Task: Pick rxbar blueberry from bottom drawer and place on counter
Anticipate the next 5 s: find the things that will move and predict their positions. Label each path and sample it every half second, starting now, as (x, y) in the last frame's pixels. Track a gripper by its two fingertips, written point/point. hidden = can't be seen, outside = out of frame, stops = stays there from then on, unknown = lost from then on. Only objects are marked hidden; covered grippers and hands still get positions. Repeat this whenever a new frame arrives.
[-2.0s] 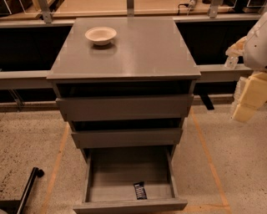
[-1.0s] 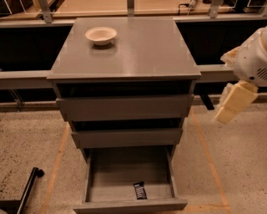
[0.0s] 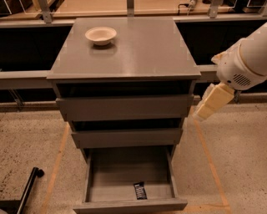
robot gripper: (197, 118)/(212, 59) (186, 127)/(203, 75) (175, 136)/(194, 90) (166, 141)/(186, 100) (162, 140)/(183, 98) (157, 145)/(178, 110) (150, 150)/(171, 122) (144, 155)/(164, 130) (141, 157)/(161, 134) (138, 159)/(158, 137) (132, 163)/(151, 144)

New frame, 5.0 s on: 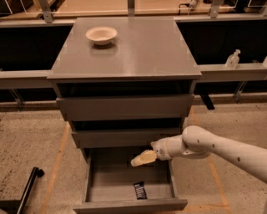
robot gripper: (132, 163)/(151, 144) (131, 169)/(152, 150) (130, 175)/(152, 157) (128, 176)/(150, 158) (127, 176)/(149, 158) (128, 178)/(149, 161) (129, 180)/(150, 164) (130, 180)/(152, 166) (131, 181)/(154, 168) (129, 182)/(152, 171) (124, 184)/(147, 176)

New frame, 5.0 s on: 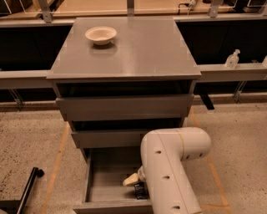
dark blue rxbar snack bar: (140, 191) (140, 191) (140, 192) (124, 193) stops
robot gripper: (124, 184)/(147, 176) (123, 186)/(149, 182) (128, 189)/(143, 189) (131, 190)/(134, 192) (131, 192)/(134, 193) (132, 192)/(134, 193) (132, 192)/(135, 193) (129, 187)/(132, 188) (128, 185)/(131, 186) (121, 185)/(135, 183) (111, 183)/(136, 178)

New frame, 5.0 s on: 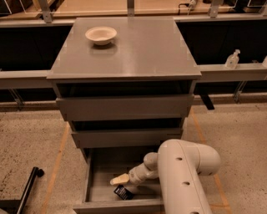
dark blue rxbar snack bar: (124, 193) (124, 193) (124, 193) (124, 194) (122, 195) (120, 197) stops
robot gripper: (111, 183)/(136, 178) (107, 185)/(132, 178) (103, 187)/(128, 181) (102, 189)/(127, 183) (105, 190)/(126, 186) (109, 192)/(123, 190) (116, 193)/(119, 194) stops

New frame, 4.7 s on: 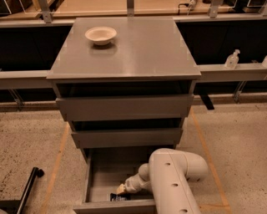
robot gripper: (117, 193)/(120, 194) (117, 193)/(120, 194) (117, 193)/(120, 194) (117, 193)/(120, 194) (115, 193)/(122, 194) (112, 193)/(124, 193) (110, 191)/(126, 193) (108, 190)/(128, 193) (108, 190)/(128, 193) (108, 190)/(127, 193) (110, 191)/(126, 193)

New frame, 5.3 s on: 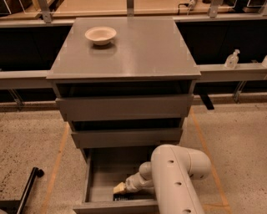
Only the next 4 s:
robot gripper: (114, 192)/(122, 194) (110, 191)/(117, 191) (96, 185)/(113, 183) (97, 188)/(117, 182) (97, 187)/(119, 179) (98, 184)/(120, 176) (99, 183)/(124, 175) (101, 184)/(127, 177) (103, 186)/(128, 180)

